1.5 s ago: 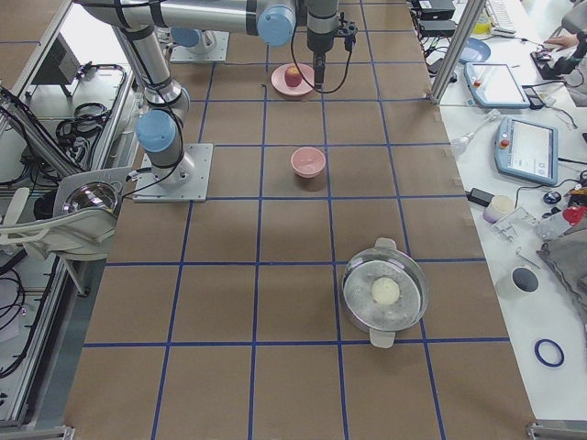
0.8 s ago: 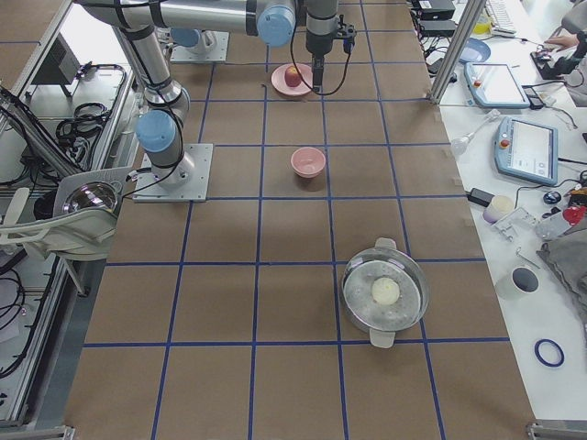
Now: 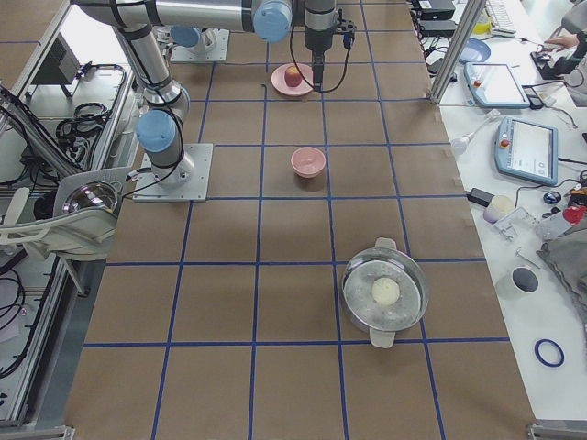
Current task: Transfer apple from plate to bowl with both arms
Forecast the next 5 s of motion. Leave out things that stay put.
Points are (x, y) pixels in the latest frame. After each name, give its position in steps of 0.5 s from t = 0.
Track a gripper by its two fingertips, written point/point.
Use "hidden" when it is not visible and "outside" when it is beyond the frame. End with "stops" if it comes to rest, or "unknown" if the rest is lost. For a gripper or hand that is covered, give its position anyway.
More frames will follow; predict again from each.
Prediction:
robot's left gripper: outside outside outside outside outside outside (301, 17)/(304, 29) (295, 51)/(297, 64) (294, 63)/(296, 77) (294, 69)/(295, 82) (295, 71)/(295, 82)
robot's right gripper: (318, 73)/(317, 91) (317, 73)/(317, 91) (318, 74)/(317, 92) (318, 74)/(317, 92) (318, 74)/(317, 92) (317, 75)/(317, 93) (319, 80)/(319, 98) (323, 99)/(322, 118) (325, 125)/(325, 145) (322, 149)/(324, 169) (315, 161)/(316, 181)

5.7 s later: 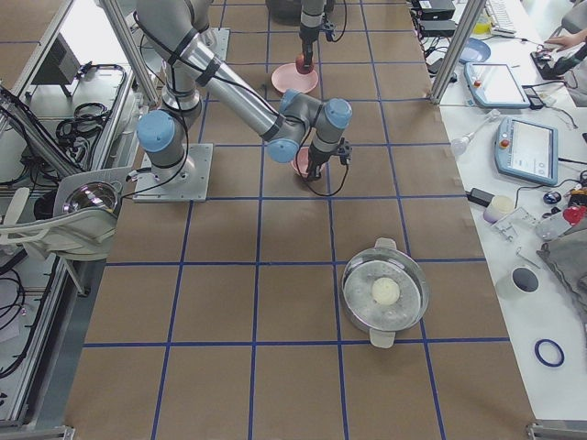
red apple: (304, 64) (308, 52) (309, 51) (309, 51) (309, 56) (308, 67) (306, 81) (303, 97) (302, 105) (303, 109) (304, 112)
small pink bowl: (308, 162) (314, 152) (311, 137) (308, 122) (305, 113) stops
robot's left gripper: (306, 57)/(307, 68) (309, 45)/(311, 56) (309, 45)/(312, 56) (309, 46)/(311, 58) (309, 47)/(312, 58) (309, 51)/(315, 62) (303, 77)/(312, 86) (300, 95)/(311, 103) (299, 101)/(310, 109) (299, 98)/(312, 108) (302, 69)/(310, 81)
robot's right gripper: (308, 172)/(309, 181) (314, 164)/(314, 165) (315, 132)/(314, 133) (305, 122)/(305, 124) (304, 124)/(304, 128) (323, 104)/(322, 123) (334, 88)/(332, 108) (334, 84)/(331, 104) (335, 82)/(332, 101) stops

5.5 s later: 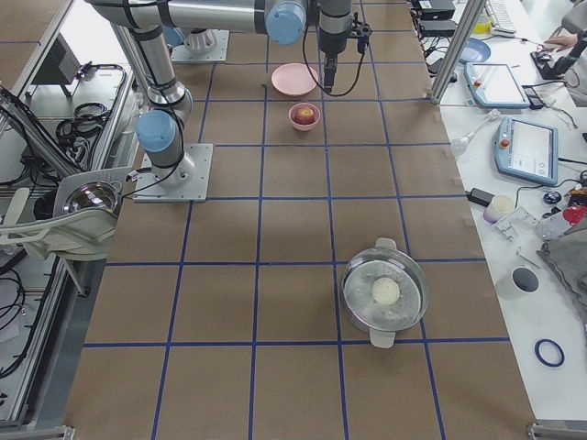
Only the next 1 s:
robot's left gripper: (278, 11)/(283, 25) outside outside
robot's right gripper: (330, 73)/(328, 93) (324, 63)/(324, 82) (323, 61)/(323, 80)

